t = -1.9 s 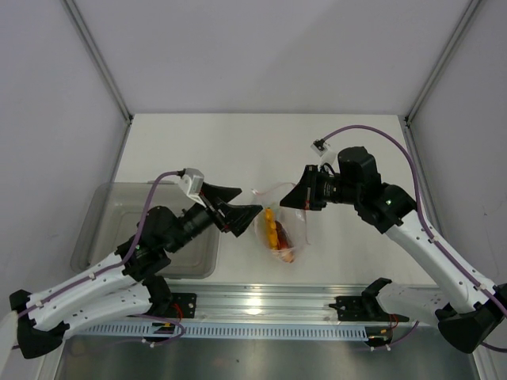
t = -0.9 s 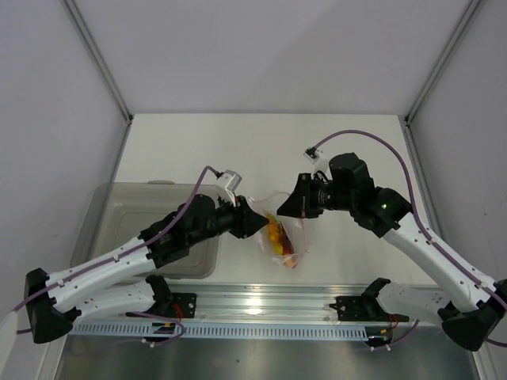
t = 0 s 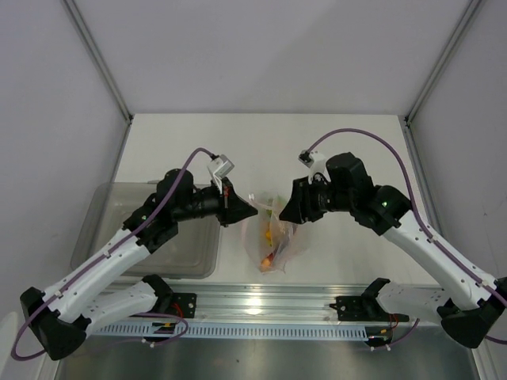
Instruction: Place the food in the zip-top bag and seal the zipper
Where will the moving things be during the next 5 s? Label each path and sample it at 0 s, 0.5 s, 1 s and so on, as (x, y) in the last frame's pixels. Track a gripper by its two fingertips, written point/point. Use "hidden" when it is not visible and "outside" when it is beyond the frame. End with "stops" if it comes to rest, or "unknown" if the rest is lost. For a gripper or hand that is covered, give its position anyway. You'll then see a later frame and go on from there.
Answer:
clear zip-top bag with food: (273, 232) (267, 237) (260, 242) (255, 249) (252, 253) (253, 254) (256, 257) (258, 260) (260, 259) (265, 258) (272, 261)
robot's left gripper: (257, 210)/(257, 210) (254, 195)/(254, 195) (259, 208)/(259, 208) (260, 222)/(260, 222) (259, 225)/(259, 225) (259, 227)/(259, 227) (259, 228)/(259, 228) (252, 210)/(250, 234) (258, 211)/(260, 240) (257, 216)/(262, 238) (262, 233)/(262, 233)
robot's right gripper: (280, 216)/(288, 213) (277, 207)/(283, 203) (285, 211)/(289, 204) (277, 237)/(279, 226) (276, 231)/(278, 220) (269, 235)/(270, 224) (262, 239)/(262, 239) (263, 238)/(263, 238) (261, 233)/(261, 233) (266, 229)/(266, 229) (273, 234)/(273, 234)

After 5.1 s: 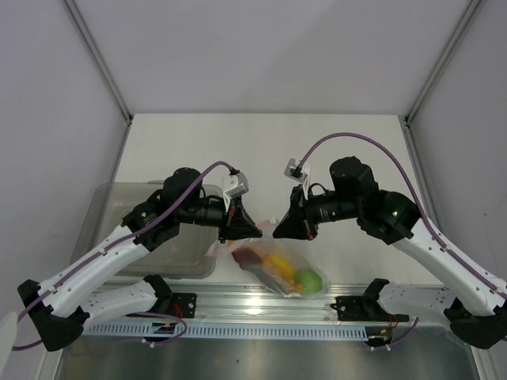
robot's left gripper: (262, 234)/(262, 234) (263, 238)/(263, 238) (264, 228)/(264, 246) (273, 220)/(272, 236) (277, 219)/(276, 231) (278, 225)/(278, 226) (278, 224)/(278, 224) (276, 224)/(276, 224) (270, 230)/(270, 230) (264, 235)/(264, 235) (262, 238)/(262, 238)
robot's right gripper: (273, 234)/(273, 233) (274, 239)/(275, 235) (270, 235)/(270, 235) (270, 238)/(270, 238) (270, 240)/(270, 240) (270, 238)/(270, 238) (270, 233)/(270, 233) (273, 229)/(273, 229) (273, 228)/(273, 228) (277, 224)/(277, 224) (279, 225)/(279, 225)

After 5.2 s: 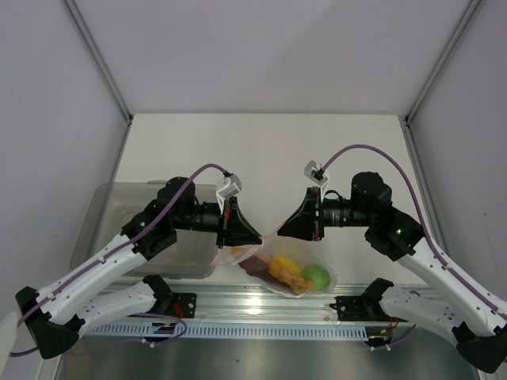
clear zip-top bag with food: (279, 264) (280, 266) (280, 267) (280, 267) (283, 258) (293, 242) (299, 233) (303, 222) (314, 197) (325, 176) (325, 177)
robot's left gripper: (262, 240)/(262, 240) (262, 242)/(262, 242) (262, 242)/(262, 242) (262, 242)/(262, 242) (260, 235)/(260, 235) (254, 238)/(254, 238) (252, 236)/(252, 237) (232, 210)/(248, 228) (225, 210)/(242, 227) (230, 213)/(247, 227) (231, 216)/(248, 226)
robot's right gripper: (277, 231)/(278, 230) (278, 242)/(278, 237) (273, 238)/(273, 234) (271, 238)/(271, 238) (278, 212)/(278, 212) (301, 186)/(301, 186) (314, 179)/(314, 179) (315, 167)/(315, 167) (336, 149)/(336, 149) (342, 132)/(345, 132) (327, 139)/(352, 144)

